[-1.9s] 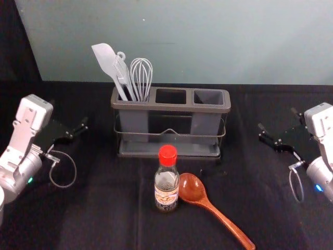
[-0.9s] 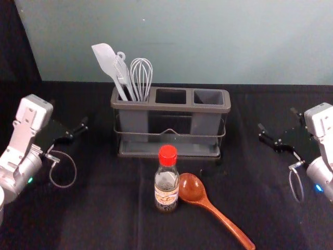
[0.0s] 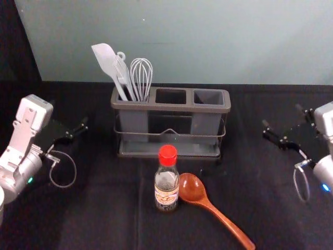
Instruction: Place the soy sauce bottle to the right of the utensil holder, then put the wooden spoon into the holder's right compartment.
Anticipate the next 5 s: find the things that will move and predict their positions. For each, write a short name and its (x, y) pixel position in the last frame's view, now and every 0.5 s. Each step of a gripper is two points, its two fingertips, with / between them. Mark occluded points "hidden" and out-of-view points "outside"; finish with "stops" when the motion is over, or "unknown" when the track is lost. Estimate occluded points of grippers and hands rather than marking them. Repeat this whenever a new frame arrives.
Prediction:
soy sauce bottle with red cap: (167, 180) (167, 180) (167, 180) (167, 180) (167, 180) (167, 180) (167, 180) (167, 181) (165, 183) (172, 176) (215, 161)
robot's right gripper: (265, 124)/(296, 108) (272, 134)/(303, 115) (257, 170)/(277, 143) (210, 190)/(226, 156) (175, 189)/(190, 156) (156, 179)/(173, 147) (155, 176)/(171, 145) (158, 170)/(168, 151) (160, 166)/(167, 154) (165, 161)/(172, 149) (217, 145)/(225, 134)

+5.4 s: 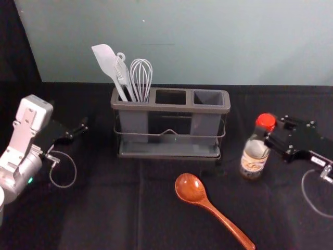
soy sauce bottle with red cap: (258, 148) (257, 135) (249, 125) (245, 125) stops
robot's right gripper: (258, 129)/(267, 120) (257, 117)/(266, 108) (249, 107)/(258, 99) (245, 106)/(254, 99) (243, 107)/(255, 98) (239, 112)/(261, 94) (239, 112)/(261, 94) (247, 103)/(272, 81) (225, 140)/(244, 111) (192, 186)/(208, 155) (182, 198)/(197, 169)

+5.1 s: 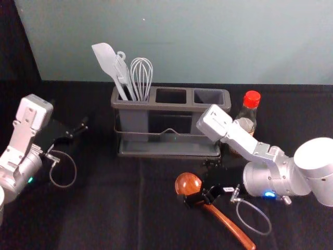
wooden spoon: (212, 208) (212, 208) (212, 208) (212, 208) (212, 208) (212, 208) (208, 183) (211, 144) (211, 96) (206, 60) (199, 45)
robot's right gripper: (181, 200)/(196, 171) (181, 204)/(196, 176) (182, 205)/(197, 177) (180, 204)/(196, 177) (181, 203)/(195, 178) (181, 202)/(194, 179) (178, 181)/(192, 158) (187, 132)/(204, 107) (190, 81)/(208, 52) (185, 42)/(203, 13) (176, 31)/(194, 5)

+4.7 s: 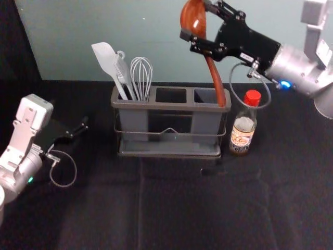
wooden spoon: (203, 46) (196, 44) (194, 48) (195, 59) (196, 73) (199, 86) (202, 95) (205, 101) (206, 102) (208, 107) (213, 107)
robot's right gripper: (182, 34)/(199, 6) (174, 30)/(191, 4) (173, 33)/(189, 8) (173, 45)/(189, 21) (180, 63)/(195, 39) (187, 76)/(202, 52) (195, 86)/(210, 62) (198, 93)/(214, 69) (198, 93)/(214, 69) (197, 96)/(215, 67) (197, 96)/(215, 67)

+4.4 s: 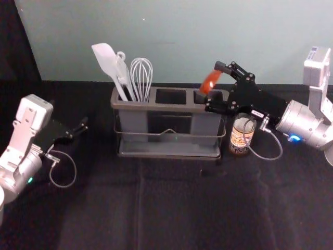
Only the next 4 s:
wooden spoon: (208, 107) (212, 107) (216, 107) stops
robot's right gripper: (197, 96)/(215, 67) (197, 96)/(215, 67) (203, 86)/(224, 57) (220, 74)/(246, 49) (248, 93)/(280, 78) (260, 121)/(293, 110) (257, 135)/(290, 125) (251, 138)/(283, 128) (252, 138)/(284, 128)

